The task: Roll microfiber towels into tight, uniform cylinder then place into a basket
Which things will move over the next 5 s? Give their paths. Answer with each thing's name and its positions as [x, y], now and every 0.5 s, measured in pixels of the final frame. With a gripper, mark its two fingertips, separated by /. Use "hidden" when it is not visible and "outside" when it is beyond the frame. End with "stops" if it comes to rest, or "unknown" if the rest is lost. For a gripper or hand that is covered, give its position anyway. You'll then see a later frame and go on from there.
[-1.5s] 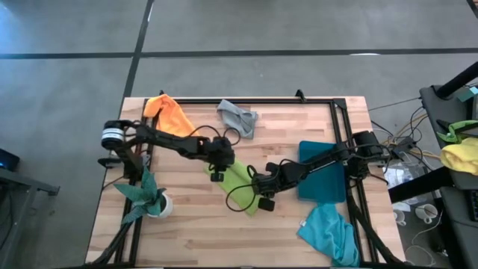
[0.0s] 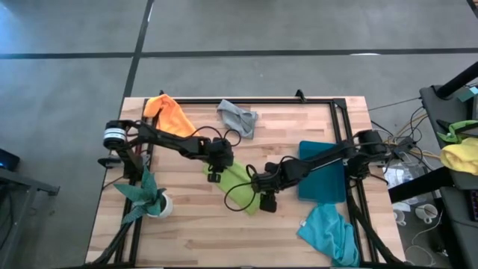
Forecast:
green microfiber towel: [235, 182] [235, 183] [235, 183] [233, 182] [232, 182] [232, 182] [232, 182] [232, 181] [232, 181] [236, 171] [238, 163]
robot's left gripper: [227, 162]/[226, 166] [227, 158]/[226, 163] [221, 152]/[220, 156] [222, 155]/[221, 159] [216, 162]/[215, 166] [219, 148]/[218, 152] [216, 155]/[214, 161] [216, 150]/[214, 157] [213, 152]/[211, 158] [213, 151]/[213, 151] [215, 147]/[215, 147]
robot's right gripper: [262, 198]/[263, 187] [265, 192]/[266, 182] [265, 193]/[267, 183] [255, 202]/[256, 192] [269, 194]/[270, 184] [268, 182]/[273, 176] [261, 181]/[266, 177] [262, 181]/[264, 177] [264, 179]/[264, 178] [267, 172]/[267, 172] [271, 153]/[271, 153]

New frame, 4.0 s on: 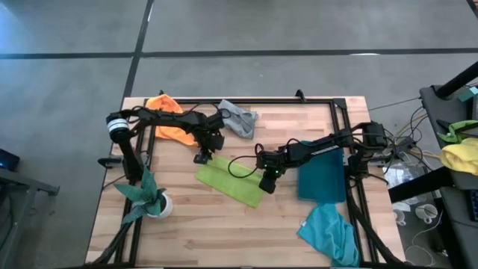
green microfiber towel: [232, 181] [236, 171] [238, 163] stops
robot's left gripper: [213, 152]/[211, 158] [213, 151]/[213, 151] [215, 147]/[215, 147] [212, 149]/[212, 149] [216, 143]/[216, 143] [217, 142]/[217, 142] [213, 145]/[212, 148] [208, 149]/[207, 153] [210, 146]/[209, 150] [215, 140]/[215, 145] [214, 141]/[214, 150]
robot's right gripper: [264, 179]/[264, 178] [267, 172]/[267, 172] [271, 153]/[271, 153] [269, 162]/[269, 162] [270, 160]/[270, 160] [269, 167]/[269, 167] [267, 175]/[267, 171] [259, 185]/[259, 179] [259, 179]/[260, 174] [260, 168]/[266, 160] [263, 170]/[267, 165]

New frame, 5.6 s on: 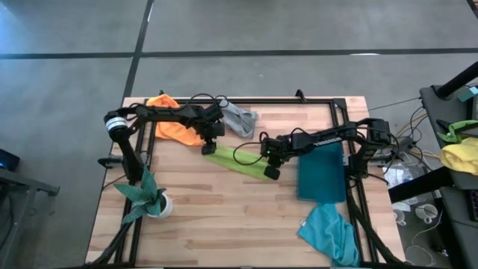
robot's left gripper: [216, 139]/[216, 148] [216, 143]/[216, 151] [214, 149]/[213, 156] [213, 146]/[213, 146] [211, 144]/[211, 144] [212, 145]/[212, 145] [211, 140]/[211, 140] [212, 138]/[212, 138] [216, 135]/[216, 135] [215, 130]/[215, 132] [213, 131]/[212, 136]
robot's right gripper: [269, 162]/[269, 162] [270, 159]/[270, 159] [270, 157]/[270, 157] [270, 154]/[270, 154] [268, 159]/[268, 159] [268, 164]/[268, 164] [265, 163]/[265, 162] [263, 163]/[263, 163] [261, 166]/[261, 166] [253, 172]/[253, 171] [238, 180]/[241, 173]

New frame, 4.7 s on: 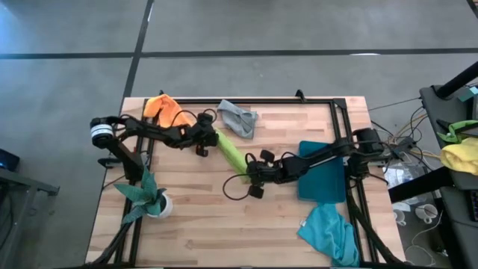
green microfiber towel: [232, 155] [228, 157] [226, 158] [225, 159] [225, 161] [223, 163] [221, 164] [219, 164] [222, 164] [222, 167] [224, 168]
robot's left gripper: [214, 130]/[213, 134] [209, 129]/[209, 136] [207, 149]/[208, 158] [207, 151]/[208, 160] [205, 147]/[208, 155] [205, 166]/[206, 175] [206, 167]/[207, 176] [210, 164]/[211, 173] [207, 166]/[209, 175] [214, 175]/[216, 184] [208, 175]/[209, 184]
robot's right gripper: [249, 175]/[250, 171] [236, 180]/[239, 171] [246, 176]/[252, 168] [234, 182]/[240, 176] [236, 183]/[241, 176] [232, 183]/[237, 175] [237, 178]/[240, 169] [218, 183]/[219, 174] [230, 187]/[230, 177] [219, 188]/[220, 178] [232, 184]/[235, 174]

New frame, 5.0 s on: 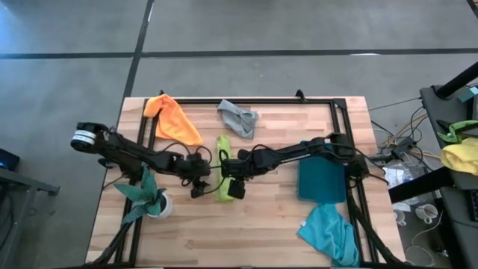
green microfiber towel: [224, 168] [224, 170] [225, 172] [225, 173] [225, 173] [225, 173] [226, 176] stops
robot's left gripper: [208, 175]/[209, 184] [213, 183]/[214, 193] [212, 185]/[212, 194] [209, 187]/[210, 196] [215, 189]/[217, 199] [210, 189]/[211, 199] [218, 194]/[219, 204] [204, 191]/[204, 201] [194, 180]/[193, 191] [199, 163]/[197, 173] [220, 158]/[216, 167]
robot's right gripper: [232, 184]/[235, 174] [227, 200]/[227, 190] [223, 201]/[223, 191] [231, 200]/[232, 190] [218, 201]/[219, 191] [231, 200]/[231, 190] [222, 206]/[222, 195] [223, 199]/[230, 189] [218, 176]/[235, 175] [217, 192]/[235, 191] [215, 213]/[233, 210]

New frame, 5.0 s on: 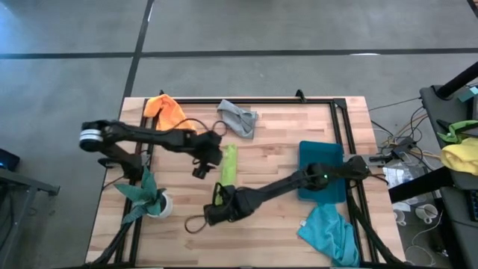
teal basket: [322, 172] [322, 172] [322, 172] [313, 173] [288, 176] [282, 179] stops
robot's left gripper: [220, 158]/[216, 167] [218, 156]/[215, 166] [204, 162]/[203, 172] [201, 161]/[200, 171] [203, 163]/[202, 173] [207, 156]/[212, 164] [216, 151]/[224, 153] [224, 149]/[232, 150] [226, 153]/[234, 154] [228, 152]/[236, 154] [231, 150]/[241, 153]
robot's right gripper: [215, 213]/[233, 210] [247, 187]/[266, 184] [285, 176]/[302, 175] [275, 175]/[291, 174] [252, 184]/[268, 182] [221, 205]/[238, 201] [217, 208]/[233, 205] [217, 204]/[232, 199] [216, 207]/[231, 203] stops

